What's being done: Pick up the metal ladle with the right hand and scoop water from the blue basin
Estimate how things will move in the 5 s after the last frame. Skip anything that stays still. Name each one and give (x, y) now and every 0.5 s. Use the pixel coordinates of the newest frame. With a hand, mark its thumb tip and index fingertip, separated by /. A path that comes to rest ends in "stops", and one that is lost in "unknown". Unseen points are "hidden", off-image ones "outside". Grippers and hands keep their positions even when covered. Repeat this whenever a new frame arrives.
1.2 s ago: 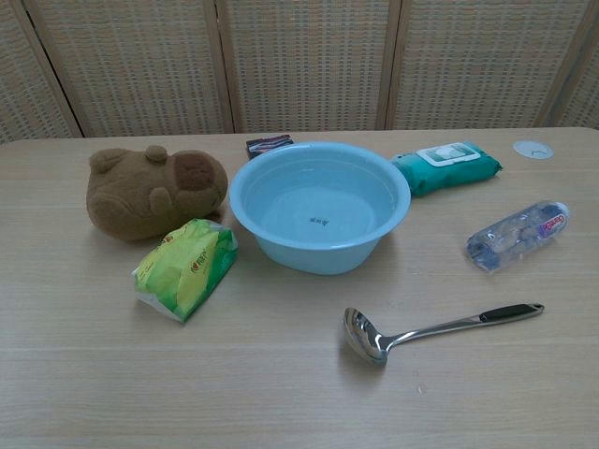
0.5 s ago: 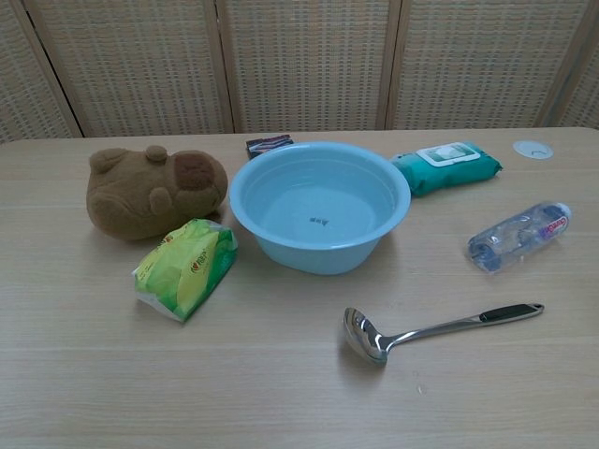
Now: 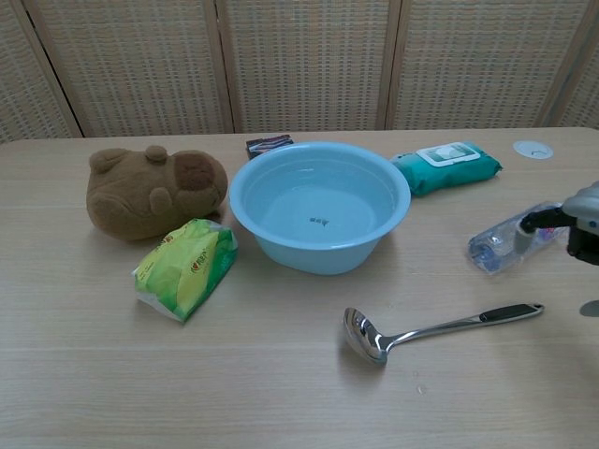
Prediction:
metal ladle with black handle: (431, 330) (431, 330) (431, 330) (431, 330) (435, 331) (445, 320) (441, 253) (405, 164) (373, 147) (365, 164) (367, 187)
right robot hand: (581, 310)/(520, 251) (497, 317)/(474, 293) (489, 325)/(473, 309) (488, 329)/(475, 316) (494, 326)/(483, 314) (513, 309)/(499, 297) (515, 243)/(500, 230) (470, 152)/(460, 142) (424, 130)/(417, 121) (408, 137)/(400, 129) (412, 155)/(402, 149)

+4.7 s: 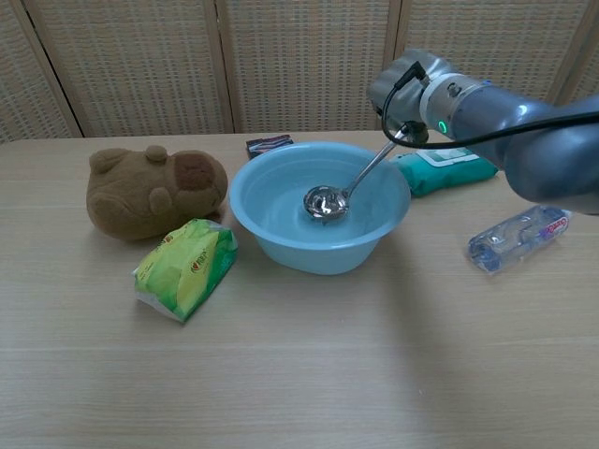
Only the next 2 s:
metal ladle with black handle: (363, 174) (370, 194) (379, 198) (392, 164) (401, 144)
right robot hand: (404, 140)/(395, 134) (417, 162)/(407, 155) (427, 164)/(418, 157) (436, 143)/(430, 137) (442, 131)/(437, 124)

